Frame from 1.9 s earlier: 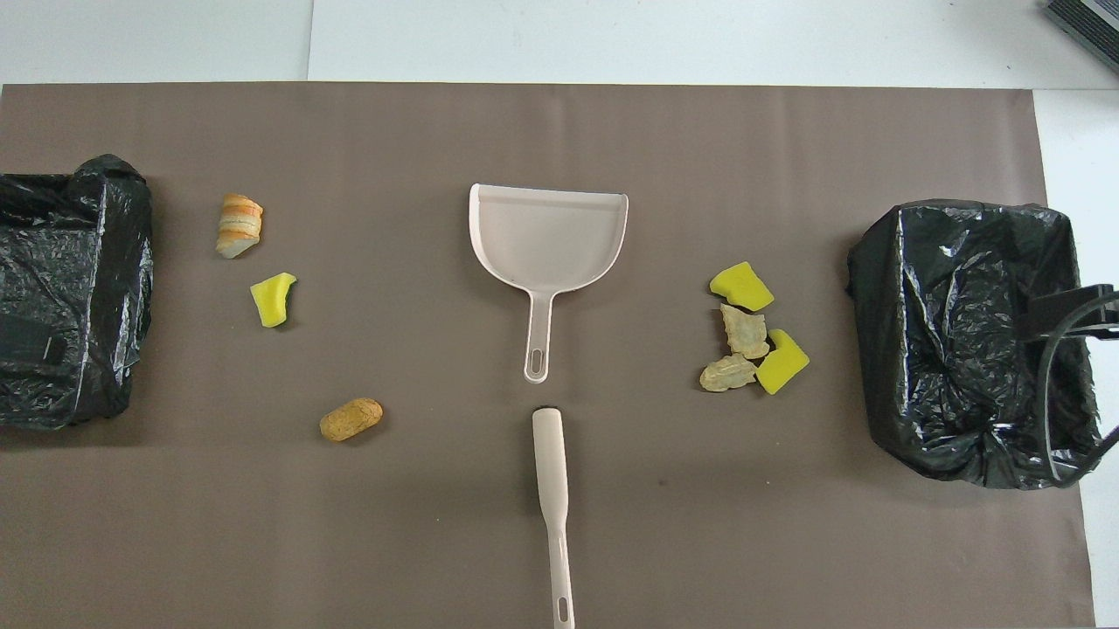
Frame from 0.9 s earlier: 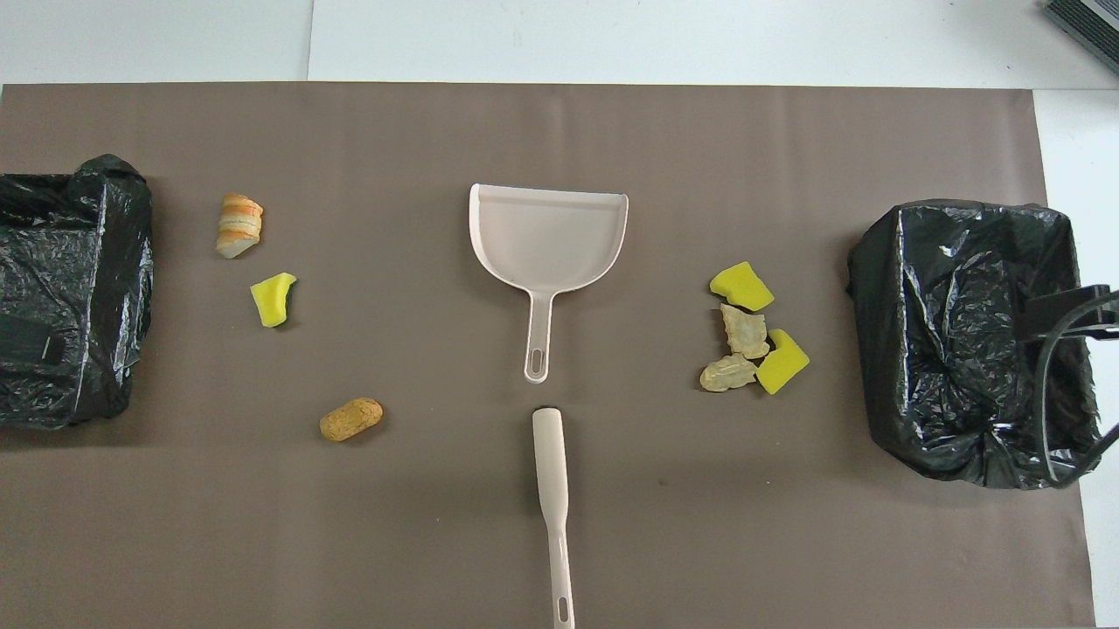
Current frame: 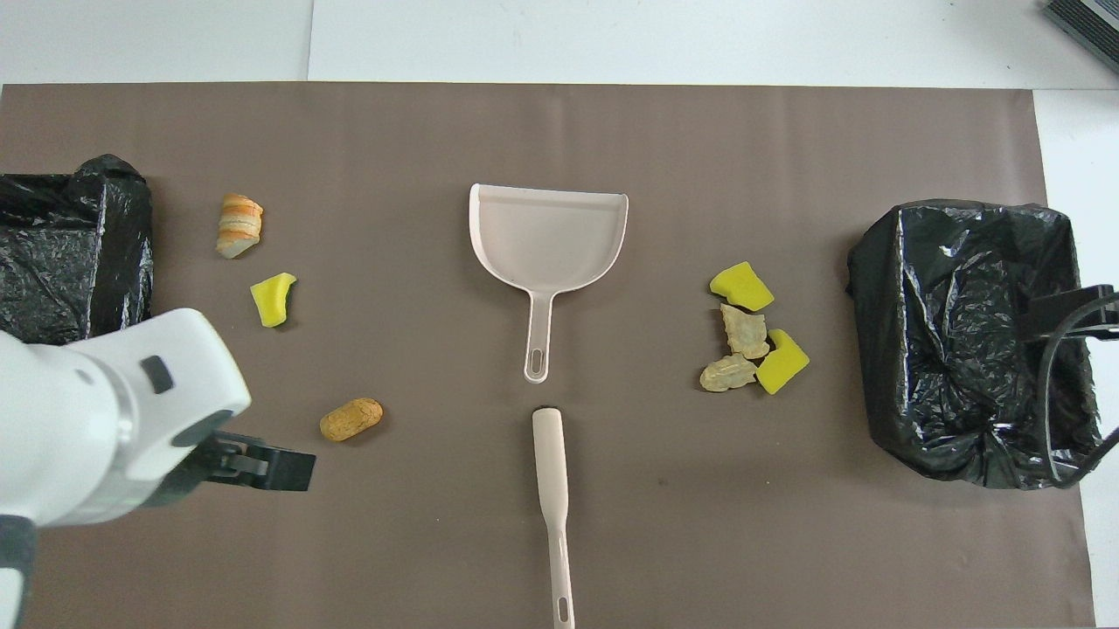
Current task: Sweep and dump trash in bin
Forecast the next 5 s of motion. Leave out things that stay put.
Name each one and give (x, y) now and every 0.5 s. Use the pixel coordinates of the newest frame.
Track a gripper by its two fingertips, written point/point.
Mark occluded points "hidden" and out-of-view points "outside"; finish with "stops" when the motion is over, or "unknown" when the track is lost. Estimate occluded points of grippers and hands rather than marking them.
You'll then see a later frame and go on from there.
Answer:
beige hand brush: (554, 515) (554, 515) (554, 515) (554, 515) (546, 512) (430, 468) (318, 360) (199, 254) (161, 228) (182, 285) (219, 345)
striped croissant piece: (240, 225) (240, 225) (240, 225) (240, 225) (240, 225) (240, 225) (240, 225) (240, 225) (240, 225) (252, 274) (283, 334)
yellow-green sponge piece: (273, 299) (273, 299) (273, 299) (273, 299) (273, 299) (273, 299) (273, 299) (273, 299) (273, 299) (288, 310) (329, 339)
robot's left gripper: (298, 464)/(200, 444) (521, 523)/(441, 507) (598, 559)/(531, 546) (583, 569)/(545, 562) (550, 559)/(530, 557) (438, 523)/(417, 522) (311, 404)/(291, 400) (181, 291)/(162, 284) (136, 266)/(118, 256) (150, 330)/(135, 320) (196, 395)/(181, 385)
robot's right gripper: outside/(1028, 328) (1116, 347)/(1014, 345) (1113, 351)/(1013, 348) (1111, 355)/(1010, 352) (1111, 356)/(1011, 354) (1080, 363)/(979, 358) (928, 346)/(833, 330) (724, 316)/(644, 298) (613, 320)/(542, 303) (570, 336)/(506, 327) (570, 353)/(506, 347)

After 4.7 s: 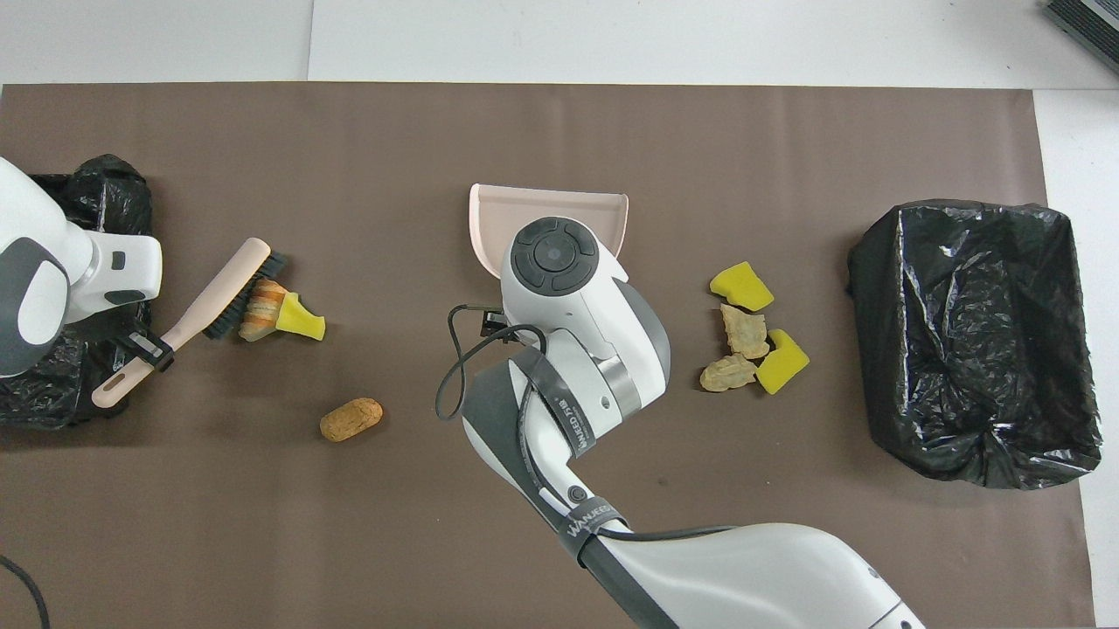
beige dustpan: (547, 257) (547, 257) (549, 257) (555, 243) (601, 229) (586, 290) (570, 361) (545, 389) (535, 402) stops
beige hand brush: (191, 320) (240, 363) (233, 360) (213, 384) (241, 443) (241, 437) (241, 432) (294, 433) (356, 441) (365, 441) (382, 444)
striped croissant piece: (261, 311) (301, 351) (301, 351) (301, 351) (301, 351) (301, 351) (301, 351) (328, 342) (383, 336) (394, 335) (412, 337)
yellow-green sponge piece: (299, 318) (351, 355) (351, 355) (351, 355) (351, 355) (351, 355) (351, 355) (371, 349) (421, 348) (433, 348) (456, 357)
brown nugget: (351, 418) (351, 418) (351, 418) (351, 418) (351, 418) (351, 418) (351, 418) (358, 419) (394, 412) (400, 411) (426, 416)
robot's left gripper: (165, 363)/(150, 353) (218, 410)/(202, 401) (228, 410)/(207, 407) (214, 427)/(191, 428) (262, 493)/(239, 499) (273, 479)/(251, 486) (255, 471)/(233, 476) (299, 469)/(279, 474) (378, 483)/(359, 485) stops
robot's right gripper: (573, 342)/(508, 335) (569, 353)/(508, 348) (551, 344)/(528, 342) (558, 332)/(536, 330) (666, 316)/(642, 323) (689, 352)/(674, 372) (694, 366)/(689, 389) (655, 386)/(653, 410) (643, 395)/(642, 418) (645, 399)/(644, 422) (639, 409)/(637, 432)

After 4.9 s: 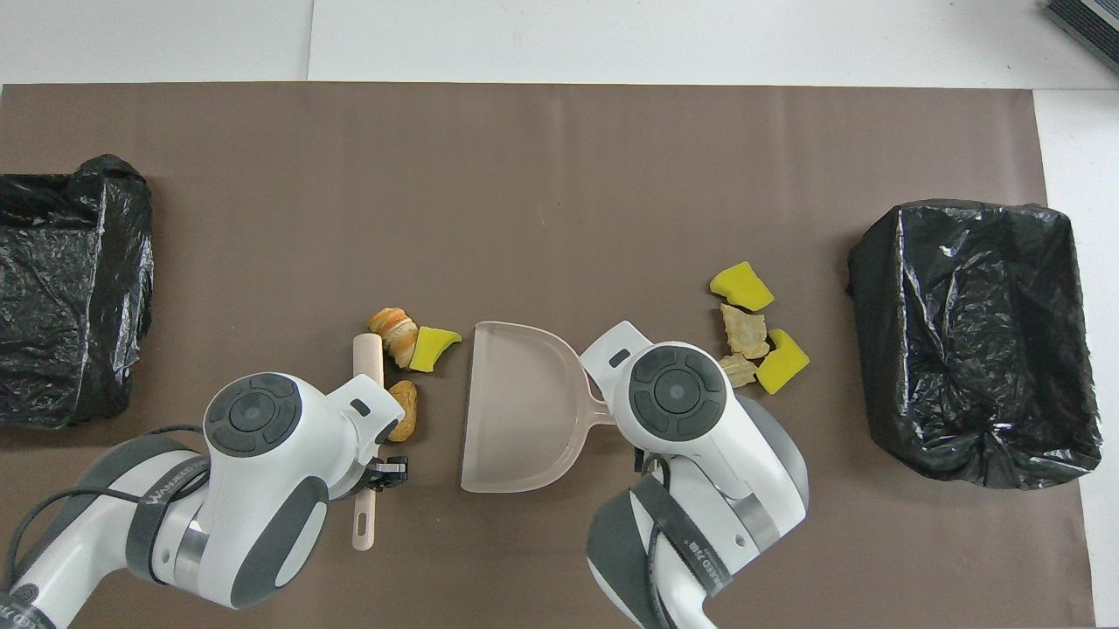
beige dustpan: (539, 409) (533, 413) (530, 416) (530, 416) (532, 400) (577, 334) (739, 288) (886, 294) (1022, 332) (1096, 347) (1109, 344)
beige hand brush: (365, 440) (422, 455) (453, 470) (435, 470) (383, 440) (392, 447) (473, 513) (505, 546) (512, 556) (519, 554) (521, 552)
striped croissant piece: (395, 335) (454, 342) (492, 347) (497, 348) (502, 332) (554, 250) (718, 198) (859, 205) (986, 246) (1019, 328) (956, 365)
yellow-green sponge piece: (434, 348) (510, 380) (550, 397) (544, 395) (547, 379) (598, 313) (757, 271) (895, 279) (1031, 313) hidden hidden
brown nugget: (400, 411) (488, 430) (536, 436) (533, 430) (537, 414) (581, 348) (737, 308) (876, 317) (1016, 355) hidden hidden
robot's left gripper: (380, 481)/(360, 482) (417, 489)/(398, 489) (467, 517)/(447, 514) (448, 524)/(427, 522) (397, 487)/(376, 488) (405, 493)/(384, 495) (487, 567)/(466, 569) (523, 605)/(503, 608) (527, 613)/(507, 614) (529, 610)/(499, 611) (534, 545)/(463, 546)
robot's right gripper: (645, 403)/(644, 426) (636, 414)/(634, 437) (637, 415)/(635, 438) (637, 415)/(635, 438) (641, 405)/(639, 428) (702, 356)/(695, 380) (877, 323)/(868, 349) (1024, 332)/(1016, 357) outside outside outside

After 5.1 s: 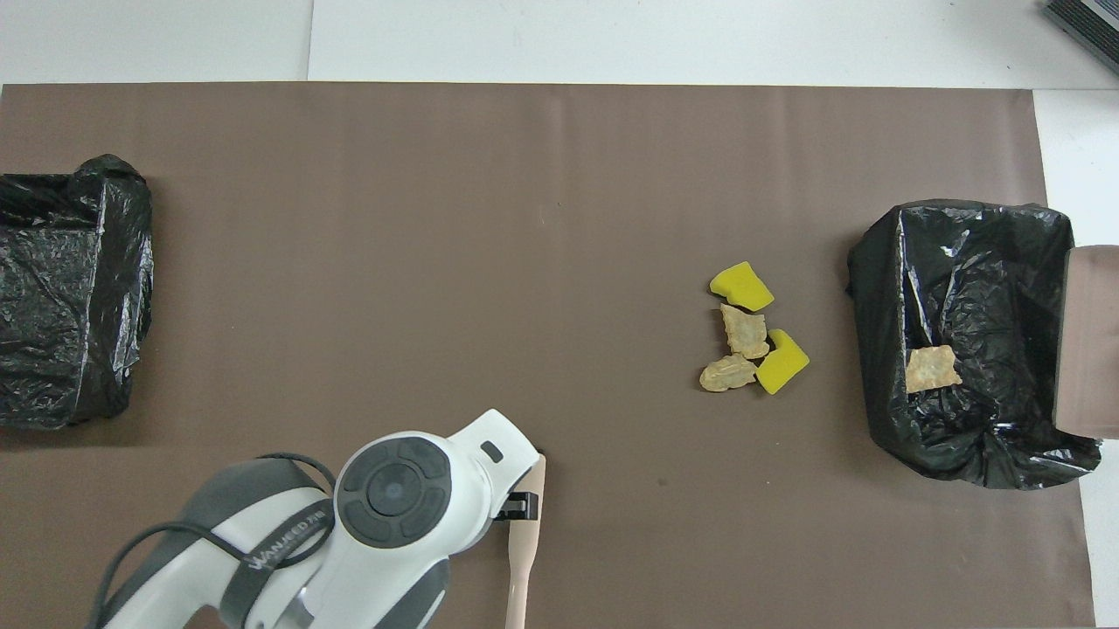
beige dustpan: (1108, 342) (1105, 342) (1106, 345) (1107, 349) (1036, 306) (929, 246) (785, 226) (629, 233) (533, 245) (515, 252) (515, 255)
yellow-green sponge piece: hidden (1094, 341) (1055, 338) (1008, 336) hidden (1002, 335) hidden (1002, 337) stops
brown nugget: hidden (1016, 391) (1018, 380) (1021, 367) hidden hidden hidden (1021, 365) stops
robot's left gripper: (513, 508)/(439, 508) (344, 394)/(253, 392) (197, 363)/(94, 360) (170, 334)/(63, 327) (141, 351)/(30, 341) (142, 340)/(31, 331) (144, 333)/(33, 324) (140, 338)/(28, 329) (126, 336)/(14, 330) (136, 330)/(25, 322) (157, 317)/(50, 308)
robot's right gripper: outside outside outside outside outside (1065, 343)/(1036, 362) (836, 340)/(807, 347) (631, 338)/(606, 336) (511, 342)/(488, 340) (517, 340)/(495, 338) (539, 341)/(483, 335)

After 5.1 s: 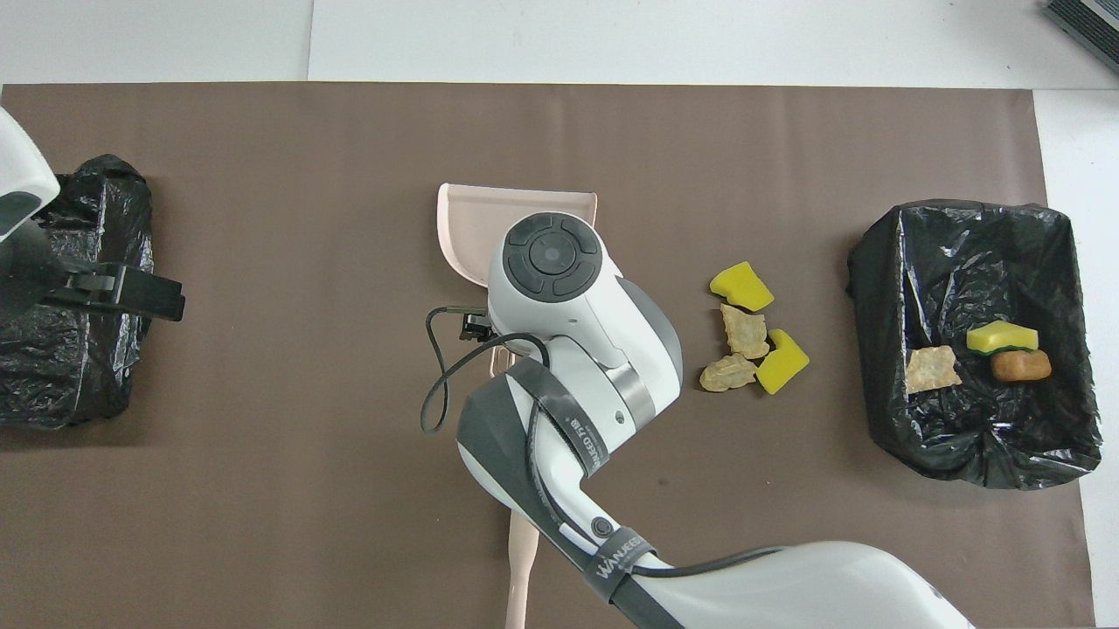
beige dustpan: (514, 255) (514, 255) (514, 255) (514, 255) (514, 255) (514, 256) (513, 253) (496, 270) (506, 309) (530, 355) (534, 374)
beige hand brush: (521, 552) (521, 552) (521, 552) (521, 552) (522, 552) (529, 554) (603, 528) (730, 462) (804, 409) (773, 402) (728, 408)
yellow sponge piece: (741, 285) (741, 285) (741, 285) (741, 285) (741, 285) (741, 285) (741, 285) (741, 285) (741, 285) (738, 276) (724, 306)
yellow-green sponge piece: (782, 362) (782, 362) (782, 362) (782, 362) (782, 362) (782, 362) (782, 362) (782, 362) (782, 362) (752, 372) (697, 380)
pale square cracker piece: (743, 330) (743, 330) (743, 330) (743, 330) (743, 330) (743, 330) (743, 330) (743, 330) (743, 330) (716, 336) (671, 340)
pale oval cracker piece: (727, 372) (727, 372) (727, 372) (727, 372) (727, 372) (727, 372) (727, 372) (727, 372) (727, 372) (704, 380) (650, 384)
robot's left gripper: (172, 306)/(68, 296) (298, 262)/(207, 246) (436, 284)/(360, 267) (527, 350)/(461, 336) (530, 341)/(467, 328) (514, 327)/(478, 319) (497, 322)/(477, 316) (451, 330)/(433, 316) (431, 362)/(418, 344) (465, 408)/(456, 387) (451, 417)/(443, 396)
robot's right gripper: (558, 344)/(489, 337) (588, 473)/(509, 470) (574, 578)/(500, 569) (553, 609)/(486, 598) (546, 618)/(487, 609) (527, 610)/(508, 607) (591, 594)/(571, 590) (742, 525)/(720, 523) (860, 448)/(839, 450) (802, 442)/(783, 445) (737, 450)/(719, 452)

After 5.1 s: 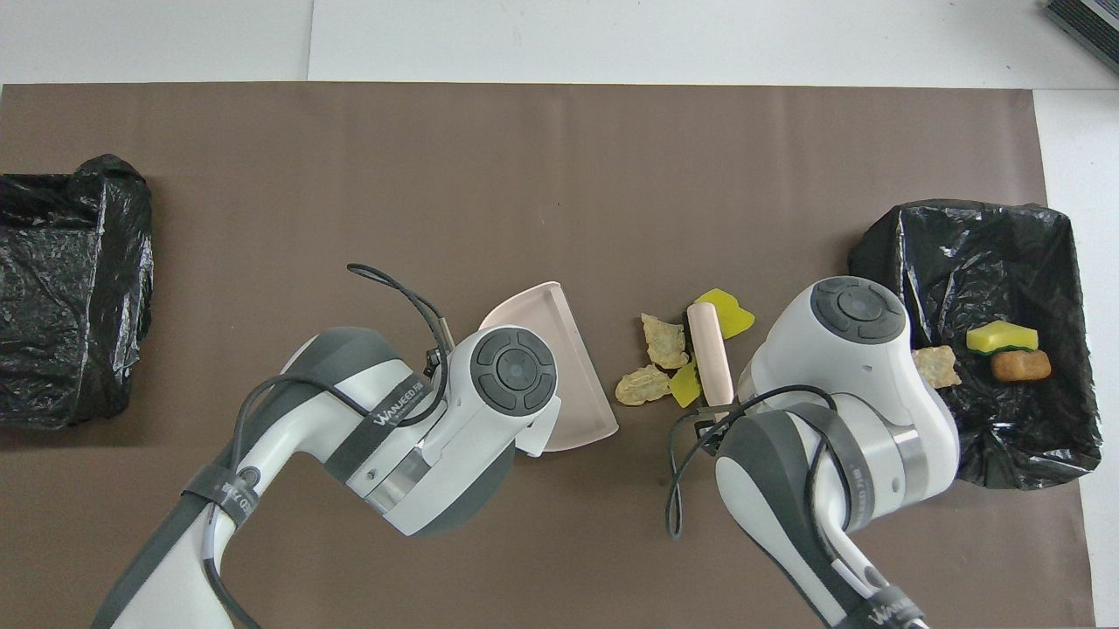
beige hand brush: (722, 409) (786, 368) (839, 327) (807, 343) (742, 364) (712, 374) (735, 369) (639, 403) (598, 430) (629, 418) (663, 400)
yellow sponge piece: (722, 313) (739, 305) (745, 301) (723, 307) (659, 310) (612, 309) (612, 309) (563, 317) (522, 329) stops
yellow-green sponge piece: (689, 381) (743, 339) (787, 295) (762, 304) (694, 321) (646, 330) (647, 326) (590, 348) (546, 369) (573, 365) (607, 358)
pale square cracker piece: (664, 341) (666, 341) (666, 341) (666, 341) (635, 348) (603, 355) (603, 355) hidden hidden hidden (537, 383)
pale oval cracker piece: (642, 384) (642, 382) (642, 379) (642, 379) (635, 387) (628, 395) (628, 395) (596, 412) (562, 429) (566, 423) (575, 414)
robot's right gripper: (743, 451)/(725, 453) (857, 394)/(837, 400) (871, 366)/(852, 374) (849, 375)/(831, 380) (730, 412)/(713, 416) (780, 401)/(762, 407) (776, 399)/(759, 407) (652, 441)/(636, 446) (602, 477)/(585, 482) (652, 467)/(635, 471) (724, 435)/(706, 441)

